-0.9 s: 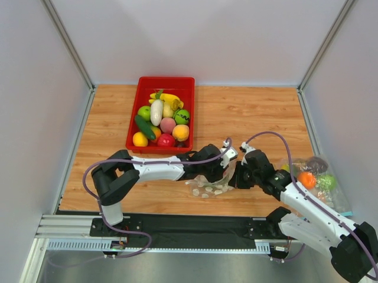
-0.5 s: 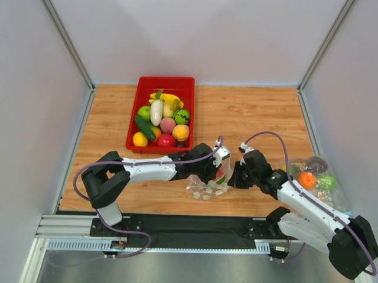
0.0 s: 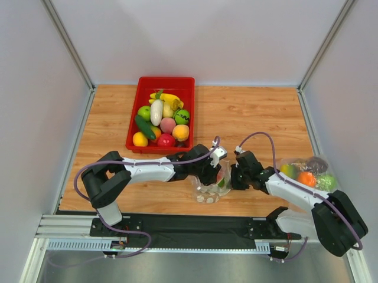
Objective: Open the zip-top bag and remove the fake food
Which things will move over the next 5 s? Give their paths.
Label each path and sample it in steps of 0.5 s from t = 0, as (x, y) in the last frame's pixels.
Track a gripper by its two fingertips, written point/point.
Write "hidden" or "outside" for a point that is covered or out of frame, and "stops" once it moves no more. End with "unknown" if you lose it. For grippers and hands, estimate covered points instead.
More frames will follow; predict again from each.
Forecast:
clear zip-top bag with white dots: (211, 182) (209, 183) (208, 183) (207, 182) (208, 182) (207, 182) (209, 183) (210, 183) (208, 176) (209, 166) (208, 159)
fake watermelon slice: (219, 176) (219, 176) (218, 176) (217, 176) (217, 175) (213, 174) (210, 174) (211, 167) (211, 143) (187, 107) (181, 82)
robot's left gripper: (212, 176)/(216, 181) (213, 173)/(220, 180) (211, 168)/(221, 177) (205, 170)/(218, 178) (209, 171)/(219, 178) (205, 172)/(215, 179) (205, 175)/(213, 183) (211, 164)/(218, 172) (210, 138)/(217, 145) (184, 103)/(193, 107) (175, 76)/(186, 76)
robot's right gripper: (227, 187)/(227, 187) (223, 182)/(223, 182) (222, 181)/(222, 181) (222, 181)/(222, 181) (223, 181)/(223, 181) (222, 181)/(222, 181) (224, 176)/(224, 176) (225, 177)/(225, 177) (227, 176)/(227, 176) (229, 167)/(229, 167) (226, 162)/(242, 164)

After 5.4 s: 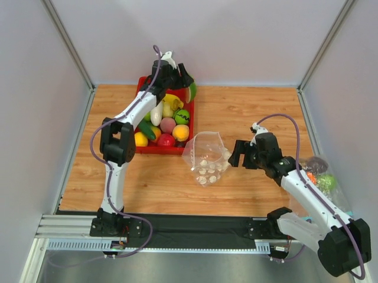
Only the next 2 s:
fake watermelon slice: (188, 90) (185, 93) (183, 95) (182, 96) (181, 97)
robot's left gripper: (183, 81)/(192, 79) (178, 82)/(188, 79) (174, 94)/(188, 90) (161, 89)/(178, 87) (137, 111)/(157, 111)
robot's right gripper: (229, 160)/(247, 161) (232, 161)/(250, 163) (232, 161)/(250, 163) (232, 155)/(250, 156) (241, 129)/(260, 133)

